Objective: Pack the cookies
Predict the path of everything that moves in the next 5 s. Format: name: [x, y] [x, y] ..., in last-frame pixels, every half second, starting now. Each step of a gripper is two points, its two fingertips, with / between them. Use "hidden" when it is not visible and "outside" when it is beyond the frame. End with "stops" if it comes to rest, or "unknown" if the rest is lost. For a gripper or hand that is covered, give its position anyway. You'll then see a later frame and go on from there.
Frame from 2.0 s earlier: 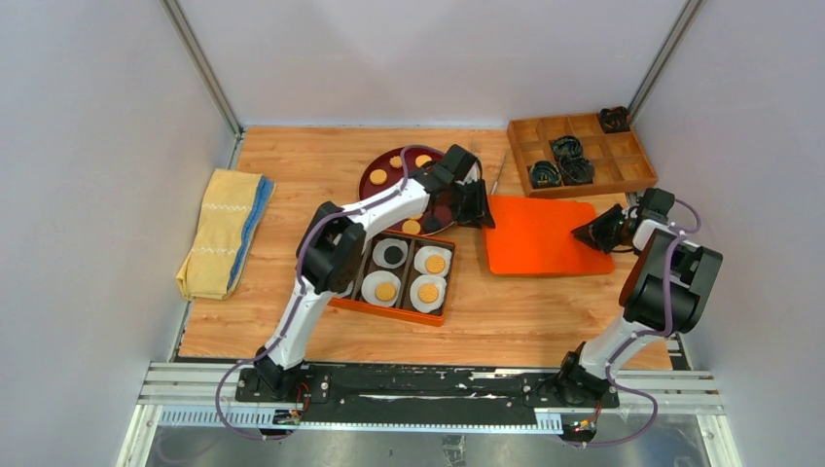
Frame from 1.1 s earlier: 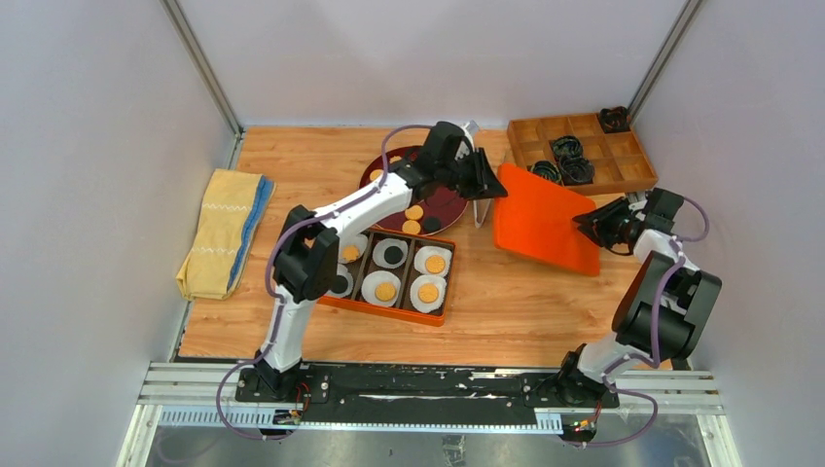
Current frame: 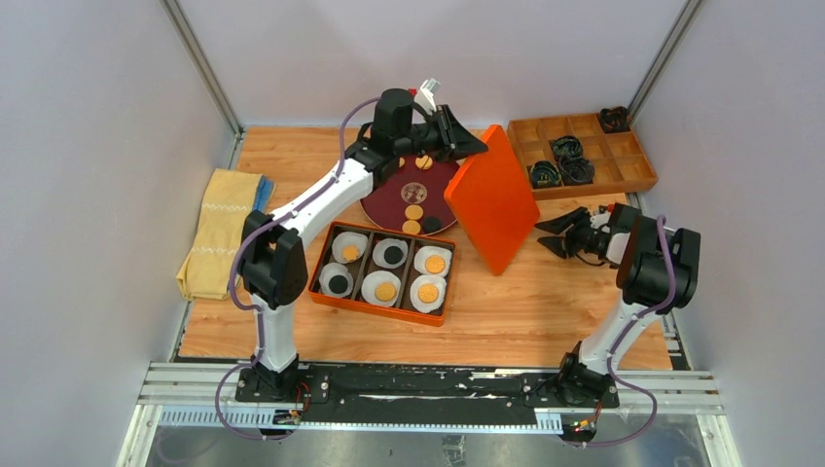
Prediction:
orange box lid: [492, 199] [484, 194] [469, 167] [441, 152] [444, 146] [439, 132] [428, 122] [427, 122] [425, 123] [419, 126] [411, 124]
robot's left gripper: [485, 150]/[487, 147] [479, 143]/[481, 140] [466, 121]/[467, 118] [456, 111]/[456, 111] [456, 103]/[456, 103] [444, 87]/[444, 87] [422, 84]/[422, 83] [423, 86]/[423, 86] [423, 86]/[423, 86] [418, 94]/[418, 94] [412, 91]/[412, 91]
robot's right gripper: [536, 225]/[538, 239] [523, 222]/[525, 236] [499, 206]/[497, 220] [470, 186]/[466, 198] [463, 190]/[460, 203] [442, 193]/[440, 205] [425, 190]/[424, 195] [427, 194]/[425, 204] [431, 199]/[431, 207] [429, 176]/[428, 178] [412, 171]/[410, 170]

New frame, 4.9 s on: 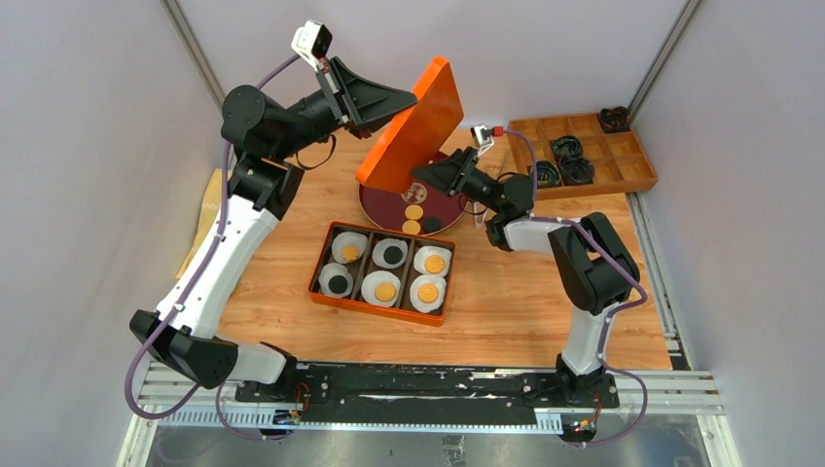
orange box lid: [411, 125] [407, 122] [407, 139] [414, 164] [408, 194] [359, 196] [329, 147] stops
robot's left gripper: [415, 94]/[415, 94] [391, 80]/[391, 80] [376, 98]/[376, 97] [373, 119]/[373, 119] [356, 170]/[356, 169] [365, 248]/[365, 248] [355, 218]/[355, 218] [343, 177]/[343, 177] [320, 166]/[323, 164] [348, 187]/[362, 177] [354, 184]/[363, 166]
robot's right gripper: [411, 170]/[409, 169] [424, 180]/[424, 179] [440, 188]/[444, 193] [450, 200]/[461, 211] [463, 227]/[476, 239] [449, 221]/[449, 221] [443, 207]/[452, 207] [403, 157]/[416, 158] [387, 157]/[400, 162] [398, 173]/[410, 178] [410, 170]/[422, 174]

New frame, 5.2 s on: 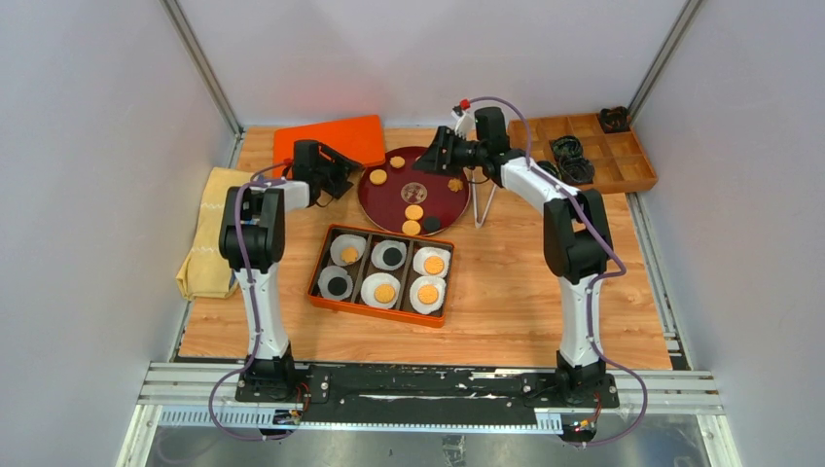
orange box lid: [329, 147] [330, 138] [330, 135] [333, 140] [337, 150] [342, 165] [344, 175] [364, 158] [391, 185] [387, 228] [381, 254]
robot's left gripper: [352, 183]/[360, 165] [357, 167]/[363, 150] [362, 148]/[363, 143] [354, 153]/[356, 148] [352, 168]/[353, 164] [366, 179]/[365, 175] [359, 218]/[359, 215] [376, 242]/[380, 237] [332, 199]/[332, 199] [330, 228]/[330, 228] [331, 225]/[331, 225]
robot's right gripper: [413, 167]/[424, 171] [419, 168]/[428, 173] [424, 163]/[431, 168] [425, 166]/[426, 178] [399, 188]/[398, 201] [391, 189]/[389, 203] [388, 188]/[387, 190] [408, 166]/[407, 169] [435, 179]/[435, 182] [433, 235]/[434, 236] [425, 234]/[425, 236]

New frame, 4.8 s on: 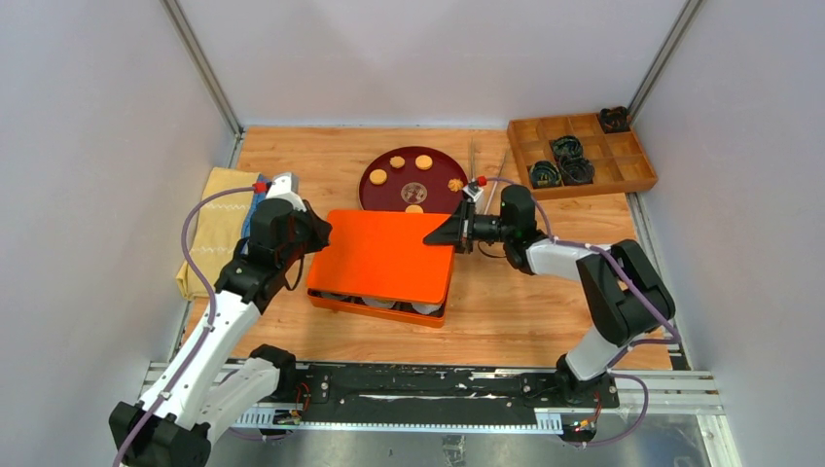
orange box lid: [383, 255] [378, 254] [372, 269] [385, 268] [387, 265] [396, 264] [409, 269] [423, 270] stops
orange cookie box with paper cups: [382, 275] [382, 275] [382, 275] [386, 275] [388, 274] [398, 272] [409, 275] [425, 280] stops
robot's left gripper: [329, 224]/[329, 224] [336, 230]/[336, 230] [338, 234]/[338, 234] [347, 241]/[347, 241] [350, 246]/[350, 246] [353, 247]/[353, 247] [367, 246]/[367, 246] [371, 243]/[371, 243] [378, 241]/[378, 241] [338, 211]/[338, 211] [342, 255]/[342, 255]
robot's right gripper: [424, 240]/[424, 243] [412, 241]/[413, 243] [412, 256]/[413, 258] [427, 256]/[428, 257] [426, 255]/[427, 256] [437, 256]/[438, 258] [446, 262]/[454, 271] [466, 252]/[487, 265] [492, 268]/[518, 281] [523, 286]/[523, 286] [513, 302]/[513, 302]

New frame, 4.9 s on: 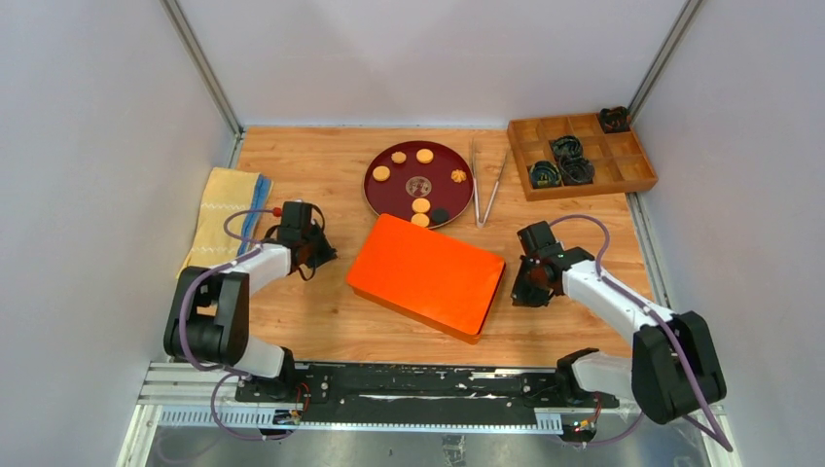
orange box lid: [425, 275] [424, 274] [414, 270] [411, 268] [411, 268] [411, 268] [412, 263] [412, 257] [413, 258] [421, 274] [427, 281]
orange cookie box with paper cups: [425, 280] [424, 278] [414, 274] [411, 272] [411, 272] [411, 272] [412, 267] [412, 262] [413, 263] [421, 279] [427, 286]
robot's left gripper: [335, 255]/[335, 255] [363, 243]/[363, 243] [372, 249]/[372, 249] [354, 236]/[354, 236] [335, 260]/[335, 260] [324, 239]/[324, 239] [326, 235]/[326, 235] [336, 235]/[336, 235] [359, 218]/[359, 218] [365, 220]/[365, 220] [360, 240]/[360, 240]
robot's right gripper: [516, 302]/[516, 302] [495, 283]/[495, 283] [484, 264]/[484, 264] [502, 239]/[502, 239] [447, 265]/[447, 265] [419, 332]/[419, 332] [429, 313]/[429, 313] [428, 294]/[428, 294] [450, 246]/[450, 246] [464, 215]/[464, 215] [464, 235]/[464, 235]

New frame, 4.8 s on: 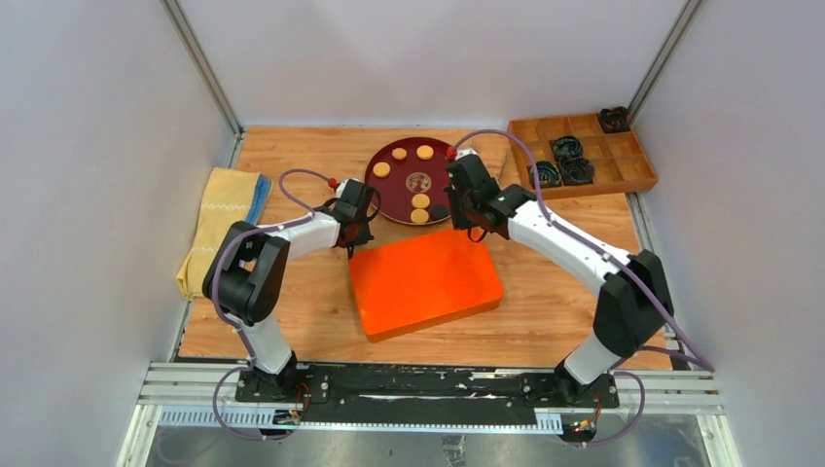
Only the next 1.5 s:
robot's left gripper: [360, 239]/[360, 239] [352, 210]/[352, 210] [344, 214]/[344, 214] [343, 216]/[343, 216]
robot's right gripper: [459, 218]/[459, 218] [465, 233]/[465, 233] [467, 243]/[467, 243] [478, 220]/[479, 220]

